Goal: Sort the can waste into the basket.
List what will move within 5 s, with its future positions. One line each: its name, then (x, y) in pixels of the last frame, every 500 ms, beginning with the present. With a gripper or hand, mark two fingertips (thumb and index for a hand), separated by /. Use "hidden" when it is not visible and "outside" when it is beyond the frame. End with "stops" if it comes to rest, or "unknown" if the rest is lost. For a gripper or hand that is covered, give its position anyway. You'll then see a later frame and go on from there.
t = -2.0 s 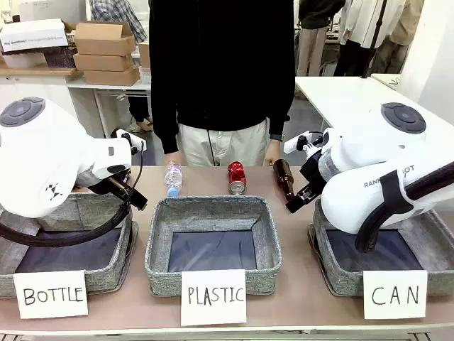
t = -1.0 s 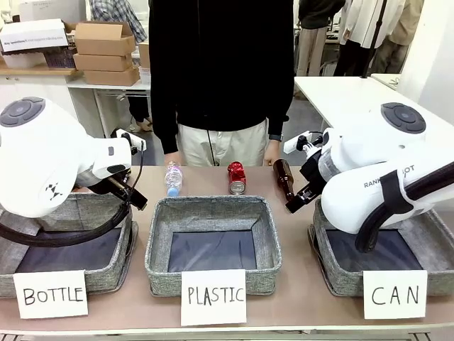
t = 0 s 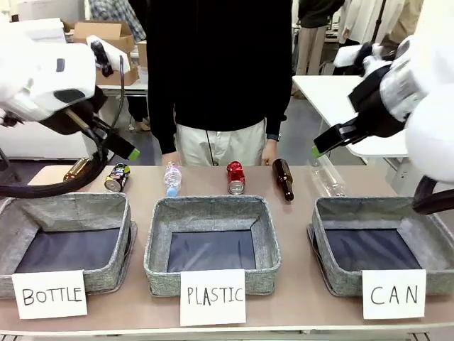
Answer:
brown glass bottle: (77, 176) (77, 176) (77, 176) (74, 177) (172, 50) (116, 126) (60, 202) (67, 235) (74, 249) (78, 249) (78, 249)
hand on the left: (178, 169)/(171, 175) (176, 163)/(169, 168) (112, 146)/(99, 146) (89, 176)/(62, 175) (186, 61)/(162, 44) (134, 128)/(101, 123) (83, 195)/(40, 201) (84, 221)/(41, 228) (136, 165)/(116, 173) (171, 132)/(165, 140) (170, 150)/(164, 158)
robot's left gripper: (133, 154)/(106, 132) (124, 137)/(103, 141) (42, 81)/(45, 121) stops
robot's right gripper: (350, 142)/(316, 152) (339, 148)/(319, 132) (407, 143)/(414, 96) (404, 146)/(409, 99) (409, 148)/(414, 101) (374, 150)/(366, 109) (384, 154)/(376, 112) (284, 154)/(255, 139) (281, 158)/(251, 146) (264, 158)/(237, 153) (248, 175)/(222, 174)

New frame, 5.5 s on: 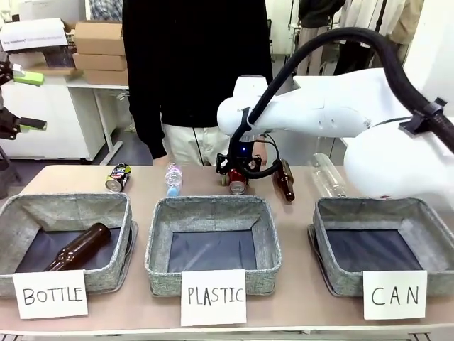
crushed red can: (237, 178) (238, 178) (263, 173) (325, 163) (384, 234) (376, 228) (366, 251) (368, 249) stops
dark brown glass bottle: (284, 179) (284, 179) (284, 179) (284, 179) (267, 169) (222, 30) (219, 26) (171, 56) (100, 133) (41, 239) (47, 249)
hand on the left: (170, 169)/(163, 175) (175, 169)/(168, 174) (183, 169)/(176, 175) (183, 169)/(177, 175) (182, 169)/(176, 175) (180, 169)/(174, 175) (195, 67)/(204, 88) (171, 66)/(155, 76) (111, 128)/(84, 130) (51, 227)/(20, 226) (84, 204)/(60, 210)
hand on the right: (254, 163)/(260, 167) (257, 161)/(263, 166) (264, 157)/(272, 163) (272, 149)/(287, 156) (258, 164)/(276, 175) (231, 31)/(219, 48) (228, 22)/(217, 40) (247, 110)/(246, 120) (259, 163)/(265, 167) (254, 162)/(258, 166) (252, 163)/(257, 167)
robot's right gripper: (241, 185)/(231, 184) (237, 183)/(236, 183) (245, 176)/(232, 176) (320, 165)/(305, 165) (385, 239)/(374, 240) (378, 236)/(366, 237) (381, 227)/(360, 228) (359, 199)/(344, 186) (356, 145)/(365, 112) (354, 156)/(356, 127) (355, 156)/(357, 127)

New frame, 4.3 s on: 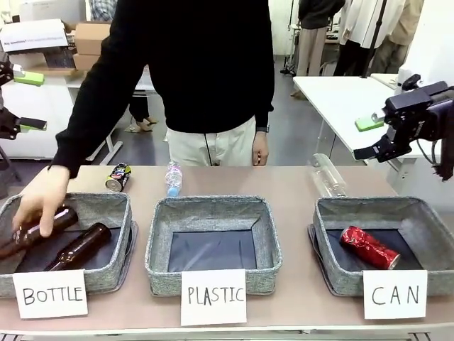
dark brown glass bottle: (38, 232) (47, 249) stops
small plastic bottle with blue cap: (173, 178) (173, 178) (173, 178) (173, 178) (173, 178) (173, 178) (173, 178) (186, 114) (200, 50) (198, 149) (194, 243)
hand on the left: (45, 235)/(14, 229) (58, 215)/(30, 221) (122, 188)/(106, 194) (172, 167)/(166, 173) (171, 168)/(165, 173) (178, 168)/(171, 174) (187, 161)/(164, 165) (200, 109)/(179, 108) (213, 56)/(195, 52) (213, 144)/(187, 153) (206, 225)/(175, 243)
hand on the right: (255, 162)/(259, 166) (253, 163)/(258, 166) (251, 163)/(256, 167) (248, 163)/(253, 167) (250, 163)/(255, 167) (253, 165)/(258, 168) (254, 165)/(259, 169) (255, 165)/(260, 170) (256, 166)/(261, 170) (259, 165)/(265, 169) (263, 164)/(269, 167)
robot's left gripper: (42, 83)/(45, 123) (42, 83)/(45, 123) (42, 83)/(45, 123) (87, 107)/(69, 130) (134, 120)/(107, 123) (134, 120)/(107, 123) (135, 126)/(108, 125) (114, 160)/(86, 161) (124, 170)/(98, 172) (129, 181)/(104, 183) (128, 184)/(109, 185)

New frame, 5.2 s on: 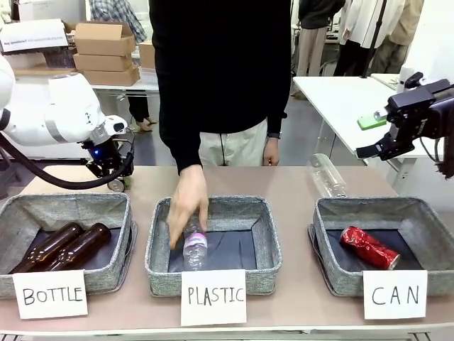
crushed black and lime Pepsi can: (119, 178) (118, 175) (111, 121) (62, 121) (129, 129) (233, 163) (336, 198) (382, 213) (381, 221) (364, 259) (363, 256)
large clear plastic bottle: (328, 177) (328, 177) (328, 177) (328, 177) (328, 177) (328, 177) (328, 177) hidden (211, 37) (217, 31) (222, 29)
hand on the left: (204, 230)/(172, 248) (214, 109)/(212, 116) (174, 170)/(167, 175) (175, 172)/(168, 178) (170, 172)/(164, 178) outside outside (186, 170)/(179, 176) outside outside outside
hand on the right: (265, 163)/(270, 166) (260, 166)/(265, 170) (249, 165)/(254, 169) (249, 165)/(254, 168) (250, 165)/(255, 168) (279, 167)/(291, 173) (308, 170)/(326, 178) outside (226, 35)/(206, 47) (233, 29)/(210, 42) (238, 27)/(213, 40)
robot's left gripper: (121, 185)/(118, 185) (124, 181)/(114, 181) (119, 130)/(107, 133) (72, 132)/(62, 134) (129, 138)/(120, 139) (331, 217)/(322, 205) (352, 230)/(343, 216) (385, 234)/(377, 220) (383, 235)/(367, 206) (382, 233)/(366, 206) (330, 190)/(308, 171)
robot's right gripper: (355, 155)/(358, 126) (355, 155)/(358, 126) (356, 155)/(358, 125) (355, 155)/(358, 126) (417, 149)/(418, 121) outside outside outside outside outside outside

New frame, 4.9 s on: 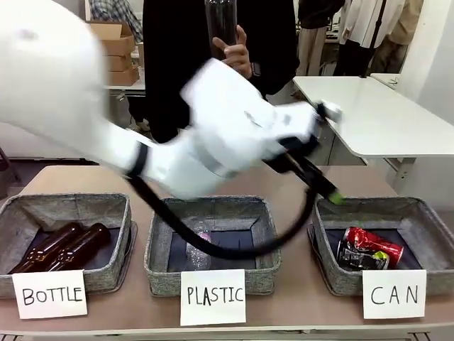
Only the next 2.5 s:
small plastic bottle with blue cap: (199, 249) (199, 249) (199, 249) (199, 249) (192, 245) (184, 242)
large clear plastic bottle: (222, 28) (222, 31) (221, 60) (218, 192) (215, 247) (213, 248)
hand on the right: (238, 26)/(214, 40) (238, 28)/(213, 42) (236, 53)/(216, 68) (223, 172)/(229, 194) (239, 178)/(251, 194) (260, 135)/(267, 143)
robot's left gripper: (351, 206)/(331, 183) (202, 115)/(177, 121) (40, 84)/(31, 118) (58, 81)/(44, 111) (54, 81)/(41, 112) (54, 81)/(41, 112)
robot's right gripper: outside outside (418, 141)/(417, 95) (421, 145)/(421, 106) stops

